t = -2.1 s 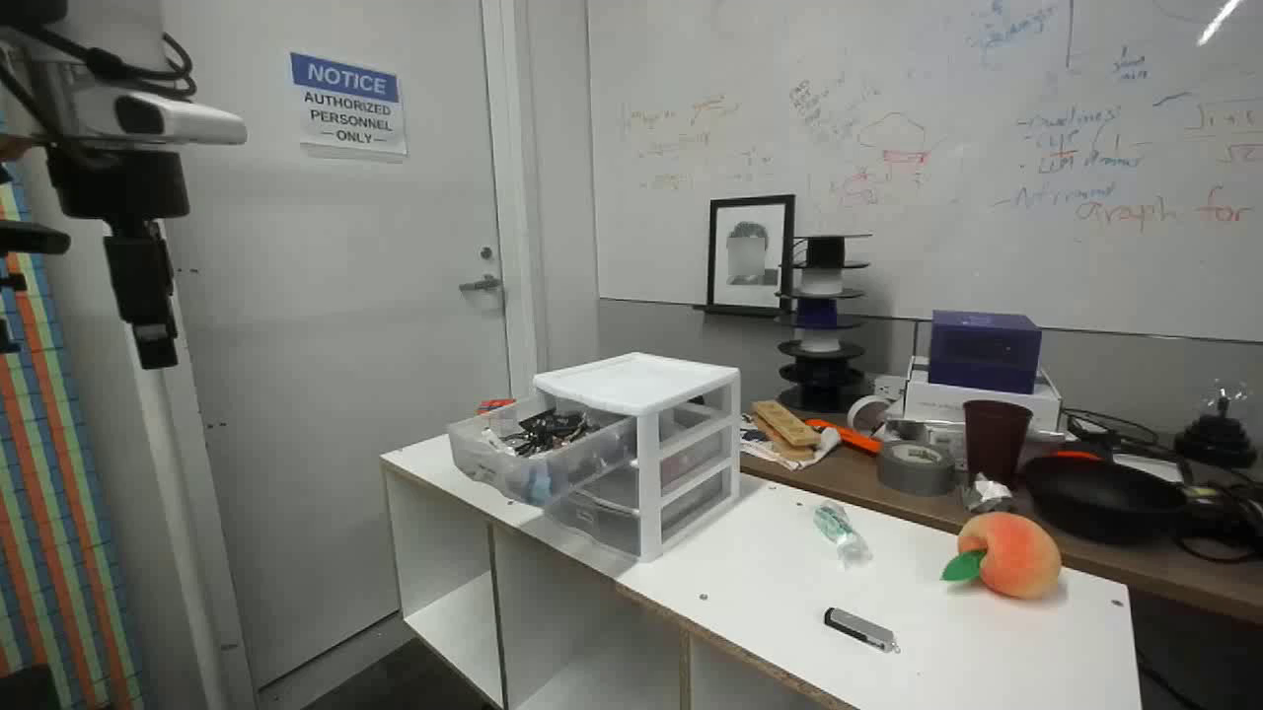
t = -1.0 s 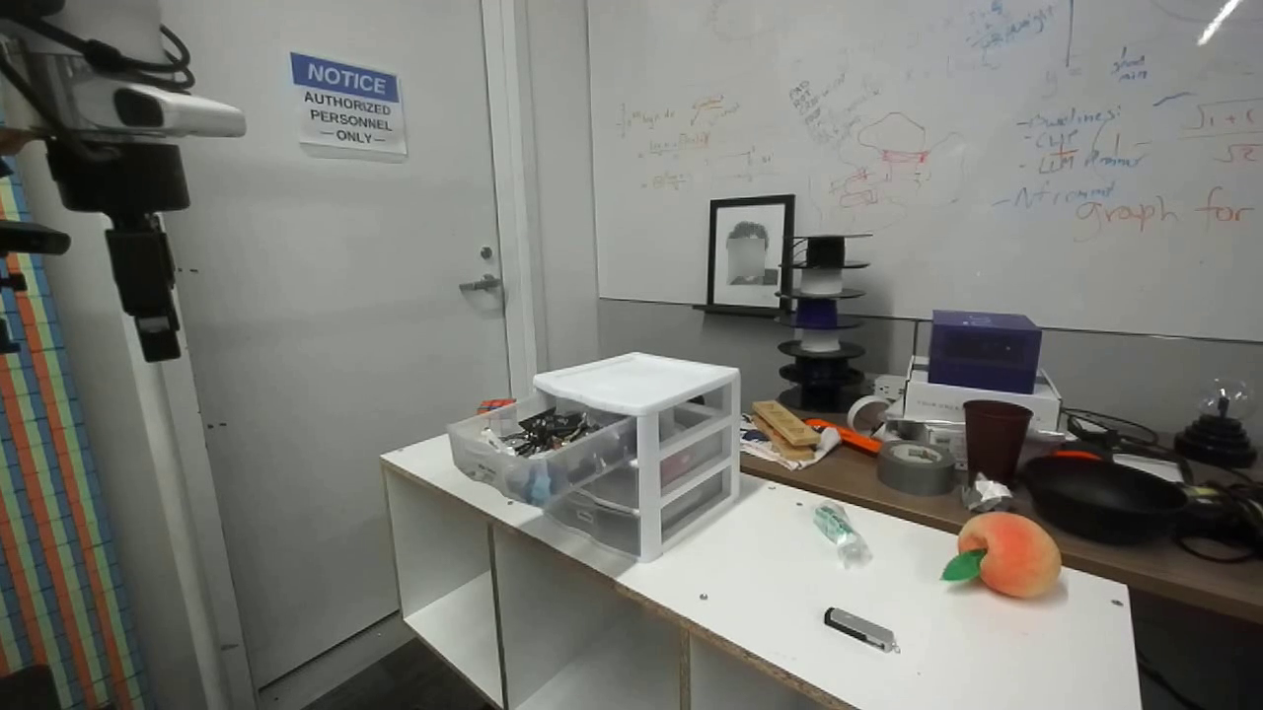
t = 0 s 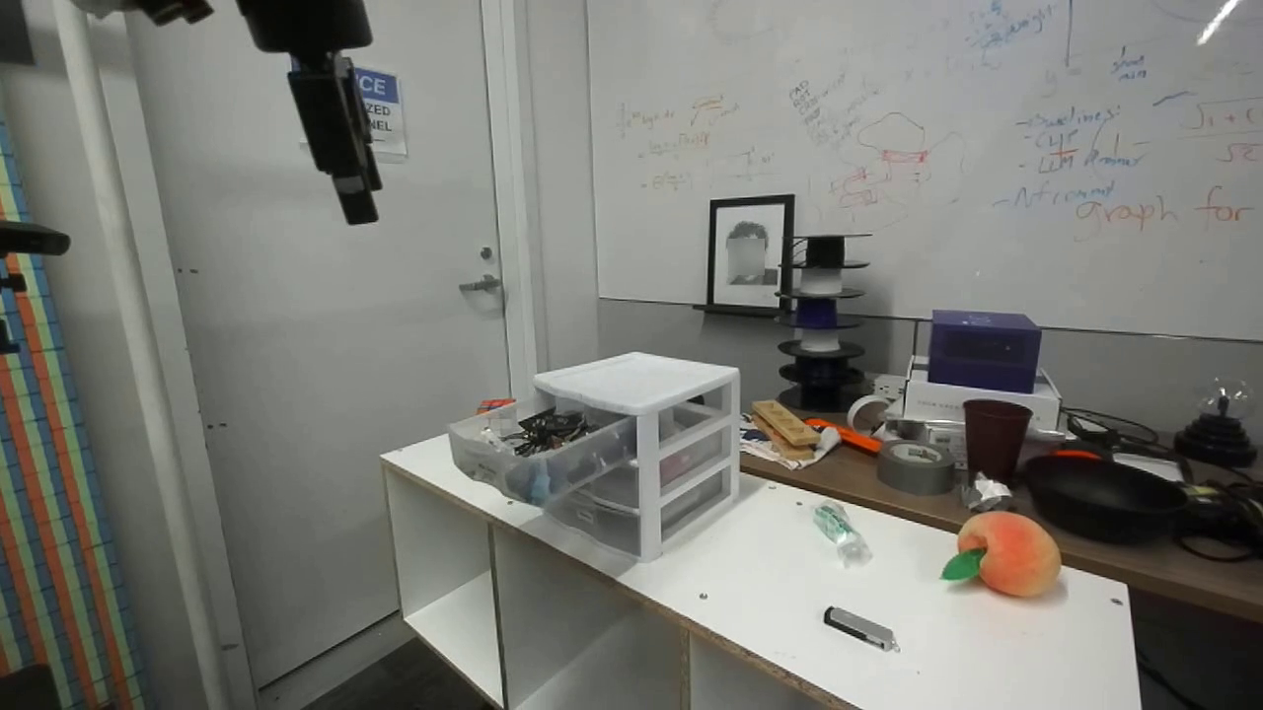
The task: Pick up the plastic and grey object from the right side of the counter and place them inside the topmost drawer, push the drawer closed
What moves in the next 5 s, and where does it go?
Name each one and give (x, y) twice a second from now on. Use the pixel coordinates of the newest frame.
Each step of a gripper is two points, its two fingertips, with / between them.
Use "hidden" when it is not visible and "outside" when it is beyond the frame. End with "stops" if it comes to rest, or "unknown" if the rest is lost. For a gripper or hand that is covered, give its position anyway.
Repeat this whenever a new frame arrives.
gripper: (363, 223)/(367, 195) (524, 242)/(531, 203) (666, 322)/(677, 260) (685, 352)/(697, 286) (675, 366)/(690, 302) (775, 409)/(789, 347) (881, 541)/(899, 470) (847, 539)/(869, 488) (843, 547)/(869, 507) (819, 547)/(845, 509) (817, 549)/(836, 514)

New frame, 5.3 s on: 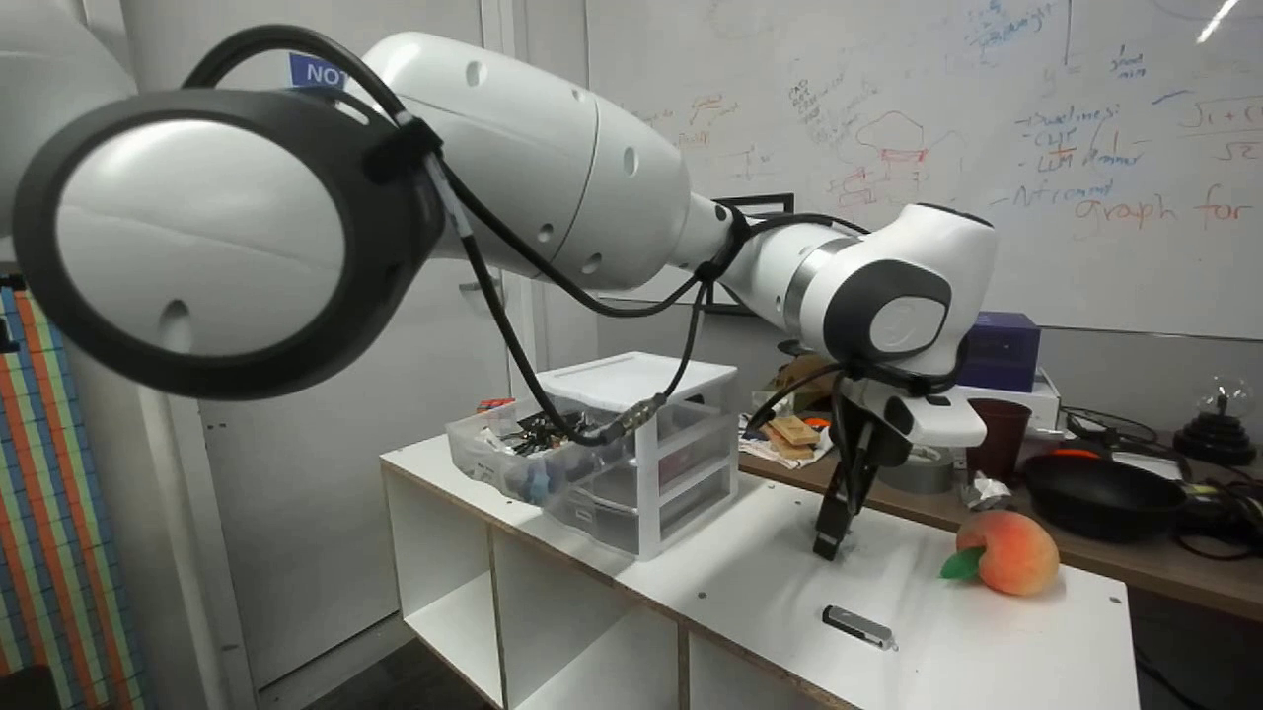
clear plastic packet with green contents: (837, 534) (845, 521) (884, 489) (872, 521) (839, 538) (694, 481) (482, 401) (368, 337) (414, 314) (493, 337) (541, 388)
gripper: (824, 561)/(836, 538) (838, 537)/(840, 532) (878, 501)/(880, 497) (875, 533)/(875, 528) (843, 569)/(839, 563) (704, 501)/(699, 496) (478, 421)/(475, 417) (337, 340)/(335, 336) (422, 315)/(421, 311) (493, 355)/(493, 351) (543, 400)/(544, 396)

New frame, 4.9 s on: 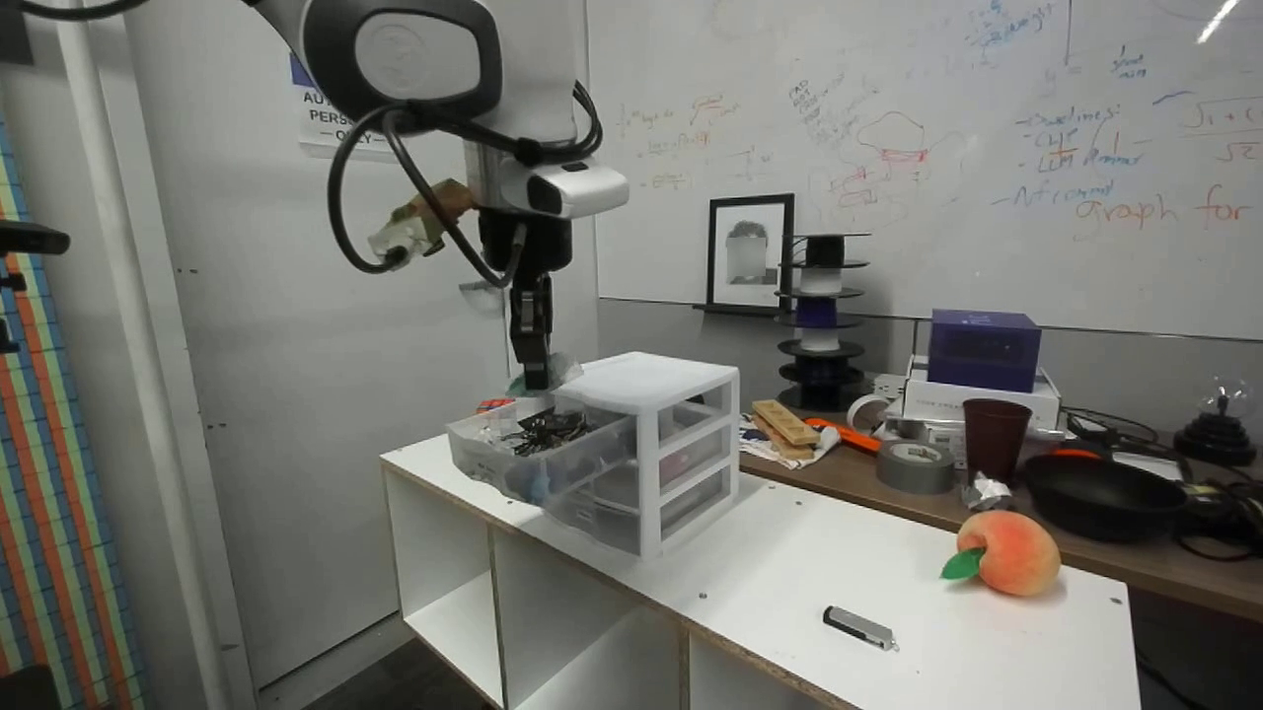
clear plastic packet with green contents: (543, 377) (536, 418) (525, 446) stops
gripper: (537, 390)/(537, 386) (535, 427)/(536, 422) (515, 430)/(521, 416) (537, 383)/(550, 344) (651, 349)/(668, 296) (776, 451)/(792, 388) (839, 530)/(856, 471) (843, 583)/(870, 536) (830, 624)/(859, 587) (868, 670)/(888, 627) (874, 655)/(883, 611)

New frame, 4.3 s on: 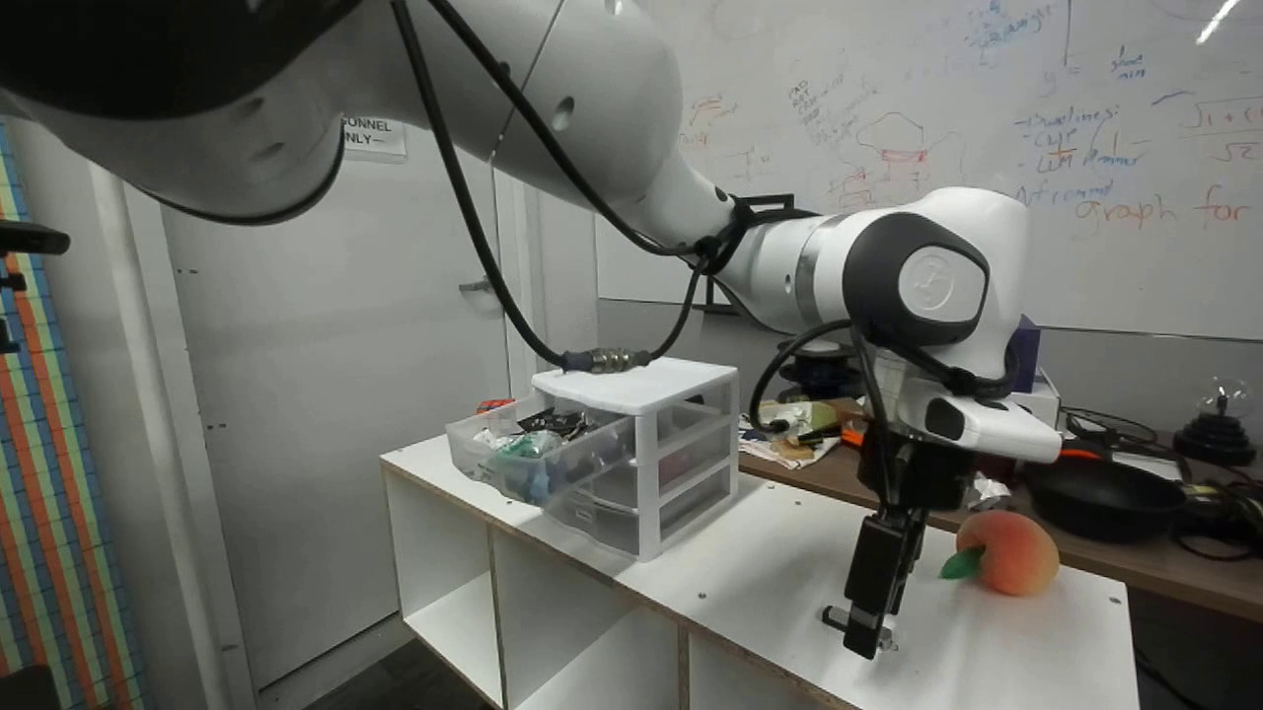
grey and black flash drive: (858, 629) (860, 626) (863, 622) (863, 615) (836, 548) (794, 480) (677, 420) (538, 401) (527, 417) (541, 424) (542, 426)
gripper: (860, 656)/(884, 616) (876, 664)/(888, 619) (868, 644)/(872, 616) (879, 641)/(880, 628) (868, 596)/(869, 585) (816, 497)/(820, 488) (688, 430)/(693, 423) (551, 412)/(556, 405) (541, 426)/(544, 417) (543, 426)/(545, 404) (479, 411)/(489, 373)

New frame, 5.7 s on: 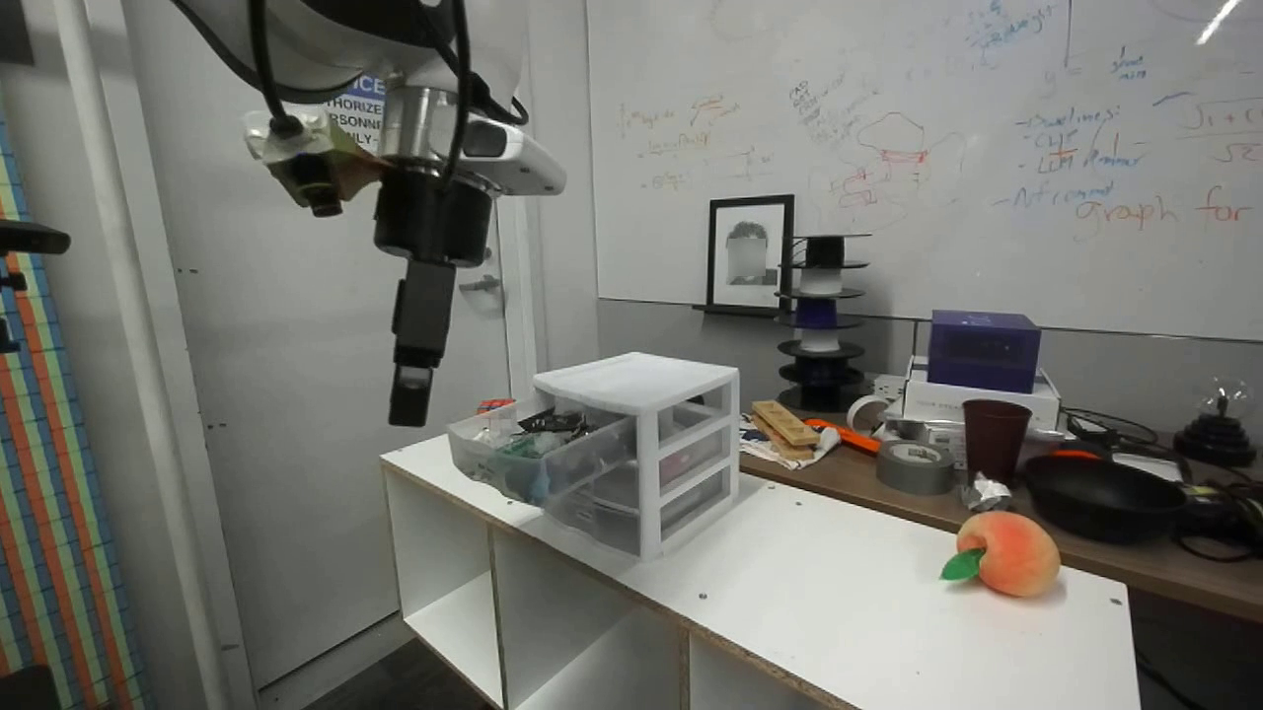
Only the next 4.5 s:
clear plastic packet with green contents: (523, 450) (523, 450) (523, 450) (529, 446) (550, 436) (579, 425) (604, 418) hidden hidden hidden
grey and black flash drive: (543, 426) (543, 426) (543, 426) (548, 424) (564, 416) (576, 410) hidden hidden hidden hidden
translucent plastic drawer: (549, 446) (549, 446) (549, 446) (554, 444) (573, 434) (599, 422) (621, 413) (628, 411) stops
gripper: (409, 425)/(405, 409) (441, 503)/(408, 479) (457, 504)/(435, 492) (469, 478)/(465, 476) (496, 462)/(490, 460) (520, 442)/(514, 440) (559, 435)/(554, 433) (573, 432)/(567, 430) (558, 433)/(553, 430) (419, 429)/(416, 424)

